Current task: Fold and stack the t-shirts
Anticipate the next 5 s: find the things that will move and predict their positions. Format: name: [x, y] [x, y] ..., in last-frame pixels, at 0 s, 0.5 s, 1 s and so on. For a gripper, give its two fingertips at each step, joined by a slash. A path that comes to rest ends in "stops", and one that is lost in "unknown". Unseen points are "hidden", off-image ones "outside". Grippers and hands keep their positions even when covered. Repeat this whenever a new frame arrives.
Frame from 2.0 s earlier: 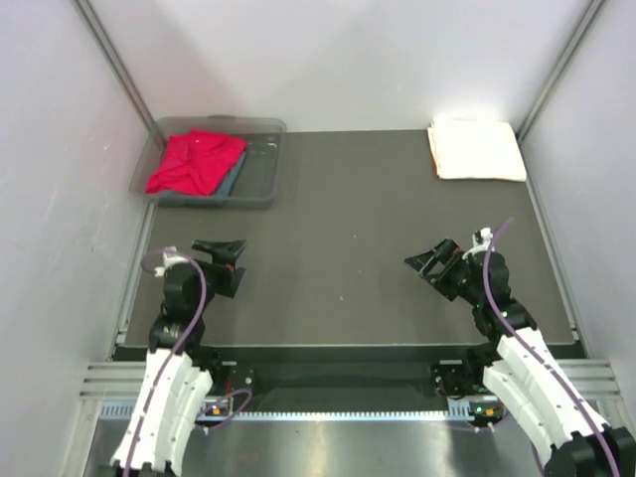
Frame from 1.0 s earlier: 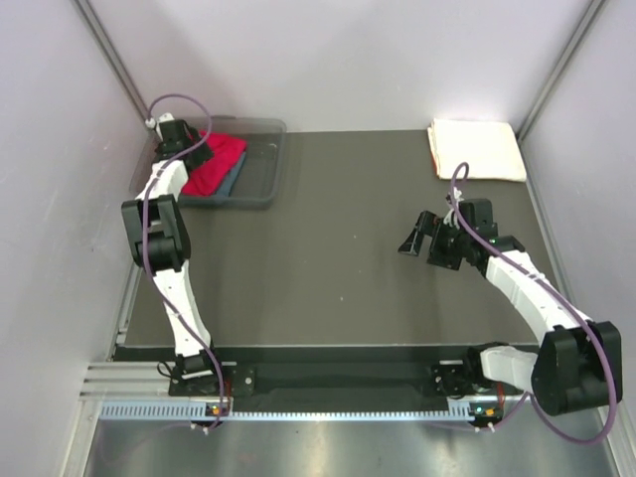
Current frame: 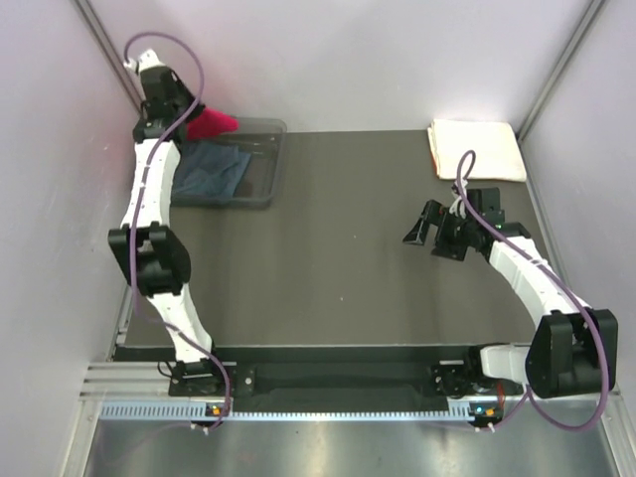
red t-shirt: [198, 120] [291, 167] [314, 243] [324, 263] [329, 271] [331, 266] [335, 254] [333, 249] [331, 253] [355, 244] [378, 235]
robot's left gripper: [198, 103]/[198, 102] [293, 128]/[294, 128] [391, 280]/[391, 280] [348, 236]/[366, 238] [332, 234]/[343, 233] [331, 232]/[331, 232] [282, 146]/[282, 146] [229, 170]/[229, 170] [240, 131]/[240, 131] [341, 114]/[341, 114] [312, 122]/[336, 119]
robot's right gripper: [406, 240]/[432, 251] [400, 242]/[428, 249] [405, 252]/[436, 256] [397, 260]/[428, 263] [379, 300]/[406, 301] [400, 295]/[400, 295] [442, 209]/[442, 209] [459, 231]/[459, 231] [515, 241]/[515, 241] [497, 199]/[497, 199] [477, 196]/[503, 210]

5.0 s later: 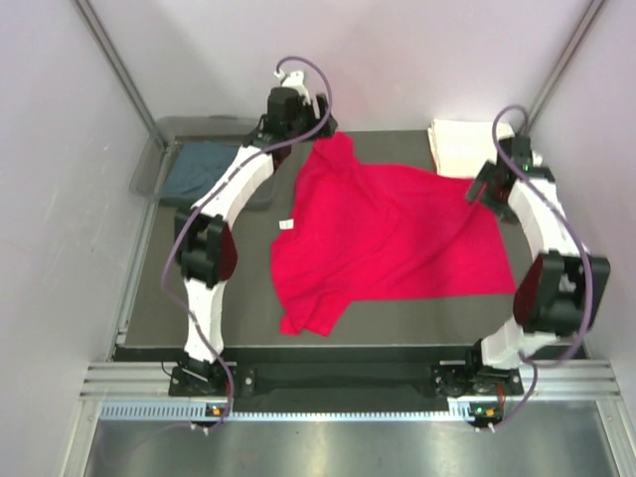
robot's left gripper: [313, 127]/[337, 124] [298, 275]/[322, 278] [256, 287]/[284, 280] [272, 282]/[284, 277] [283, 272]/[287, 271] [287, 270]/[287, 270] stops
robot's right gripper: [473, 203]/[501, 218] [466, 272]/[484, 285] [481, 269]/[501, 290] [500, 280]/[516, 299] [507, 285]/[517, 297] [516, 284]/[516, 284] [509, 289]/[520, 303] [513, 286]/[519, 294] [513, 279]/[520, 290] [510, 286]/[517, 295] [512, 287]/[512, 287]

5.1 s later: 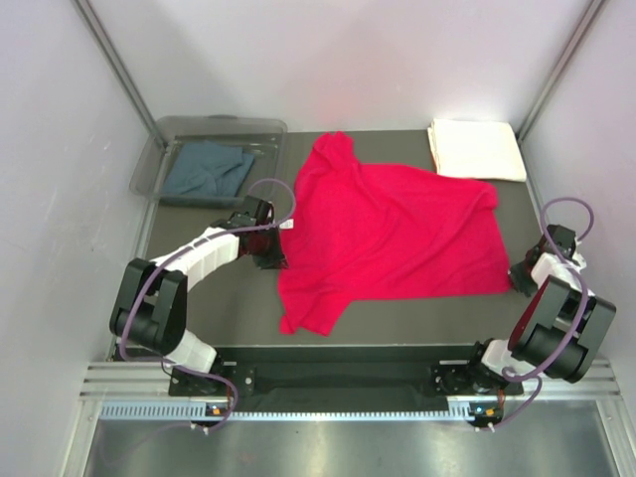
red t-shirt: [380, 235] [383, 232] [388, 230] [388, 230] [388, 230] [388, 227] [384, 189] [371, 143] [366, 190] [377, 260] [387, 264]
robot's left gripper: [287, 267]/[287, 267] [293, 228]/[294, 228] [264, 245]/[276, 243] [264, 284]/[271, 282] [266, 289]/[276, 285] [272, 284]/[272, 284] [279, 141]/[279, 141] [220, 18]/[220, 18] [97, 28]/[97, 28] [264, 90]/[264, 90] [302, 152]/[302, 152]
robot's right gripper: [513, 287]/[513, 287] [516, 298]/[516, 298] [510, 293]/[510, 293] [506, 292]/[506, 292] [505, 291]/[505, 291] [506, 291]/[506, 291] [515, 195]/[515, 195] [588, 105]/[588, 105] outside [543, 157]/[543, 157] [504, 182]/[504, 182]

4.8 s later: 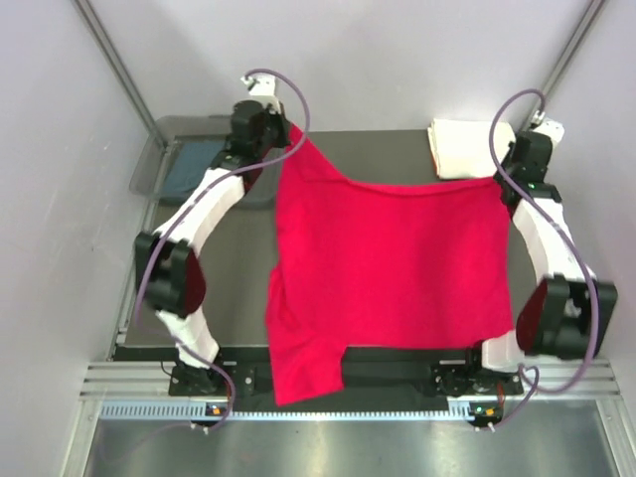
red t-shirt: [383, 268] [392, 258] [391, 219] [369, 174] [391, 213] [412, 253] [408, 254] [407, 251] [407, 252] [388, 227] [383, 199]
robot's left gripper: [289, 124]/[289, 124] [310, 147]/[310, 147] [296, 89]/[296, 89] [179, 54]/[179, 54] [155, 12]/[155, 12] [303, 103]/[303, 103] [325, 156]/[325, 156] [327, 127]/[327, 127] [323, 137]/[323, 137] [266, 93]/[266, 93] [108, 100]/[108, 100]
robot's right gripper: [511, 171]/[511, 171] [518, 186]/[518, 186] [563, 162]/[563, 162] outside outside [553, 154]/[553, 154] [527, 183]/[527, 183] [536, 175]/[536, 175] [534, 187]/[534, 187] [581, 156]/[581, 156] outside

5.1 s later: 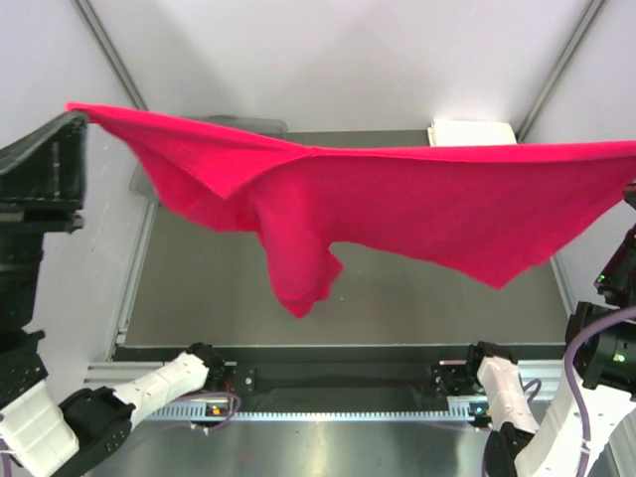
red t-shirt: [383, 194] [411, 243] [427, 276] [429, 266] [430, 257] [423, 248] stops
robot's left gripper: [85, 102]/[85, 102] [262, 70]/[262, 70] [331, 168]/[331, 168] [337, 137]/[337, 137] [343, 130]/[343, 130] [329, 114]/[329, 114] [334, 110]/[334, 110] [305, 121]/[334, 127] [282, 233]/[302, 232] [289, 258]/[304, 251] [303, 257]/[309, 254]
robot's right gripper: outside [604, 121]/[604, 121] [527, 187]/[527, 187] [543, 182]/[543, 182] [539, 183]/[539, 183] [542, 177]/[542, 177] [540, 173]/[541, 174] [520, 173]/[548, 185] [397, 222]/[419, 224] [378, 262]/[397, 263] [377, 261]/[396, 263]

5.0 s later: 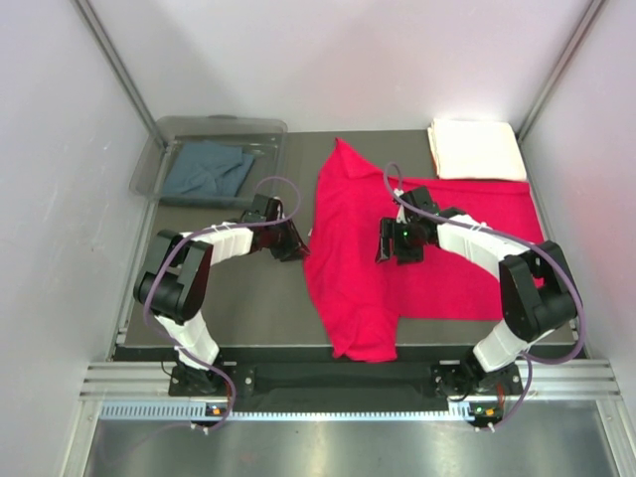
red t-shirt: [422, 249] [402, 252] [394, 252] [394, 252] [394, 253] [398, 254] stops
robot's left gripper: [303, 257]/[310, 253] [289, 256]/[289, 256] [273, 241]/[295, 236] [301, 184]/[318, 185] [306, 186]/[315, 187] [353, 192]/[357, 193] [324, 184]/[345, 190] [320, 186]/[336, 187] [317, 197]/[327, 198] [321, 182]/[321, 182] [320, 120]/[320, 120]
robot's right gripper: [377, 261]/[396, 263] [365, 251]/[380, 254] [364, 258]/[379, 262] [384, 255]/[398, 261] [392, 252]/[404, 256] [393, 248]/[405, 252] [405, 245]/[415, 251] [404, 245]/[414, 250] [403, 245]/[413, 251] [403, 246]/[412, 252] [403, 239]/[412, 244]

